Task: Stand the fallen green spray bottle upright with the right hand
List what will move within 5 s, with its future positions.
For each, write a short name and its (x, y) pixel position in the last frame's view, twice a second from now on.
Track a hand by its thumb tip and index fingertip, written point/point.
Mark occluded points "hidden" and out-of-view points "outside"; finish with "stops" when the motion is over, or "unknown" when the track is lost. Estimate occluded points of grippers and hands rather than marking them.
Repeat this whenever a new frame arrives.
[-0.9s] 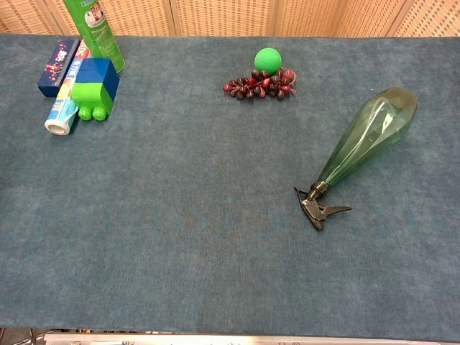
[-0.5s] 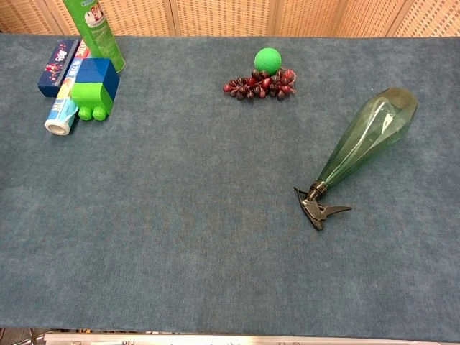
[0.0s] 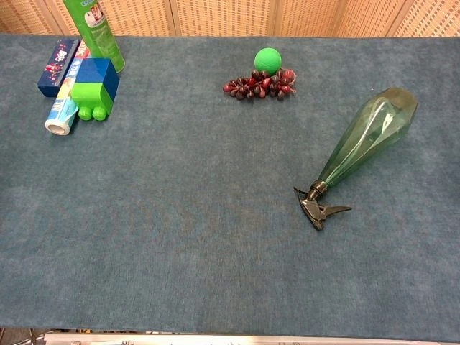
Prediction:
green spray bottle: (365, 144) (365, 144) (365, 144) (365, 144) (365, 144) (363, 146) (357, 146) (333, 147) (308, 111) (340, 93) (358, 96)
white five-fingered robot hand: outside outside (431, 152)/(368, 91) (412, 155)/(344, 108) (397, 159)/(334, 116) (386, 162)/(325, 123) (372, 163)/(323, 127) (349, 162)/(318, 125) (313, 144)/(300, 87) (330, 131)/(317, 82) (340, 137)/(329, 93)

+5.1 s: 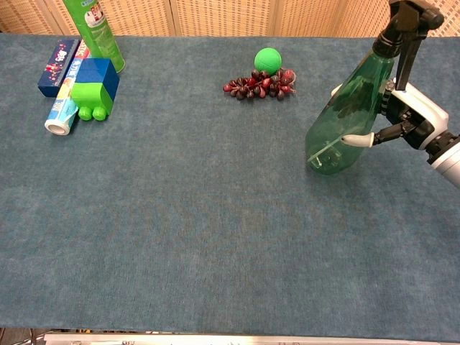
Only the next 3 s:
green spray bottle: (361, 98) (356, 112) (369, 114) (362, 117) stops
white five-fingered robot hand: (342, 139)/(331, 96) (341, 149)/(328, 107) (348, 158)/(331, 110) (354, 167)/(339, 91) (364, 164)/(349, 81) (396, 153)/(382, 69) outside

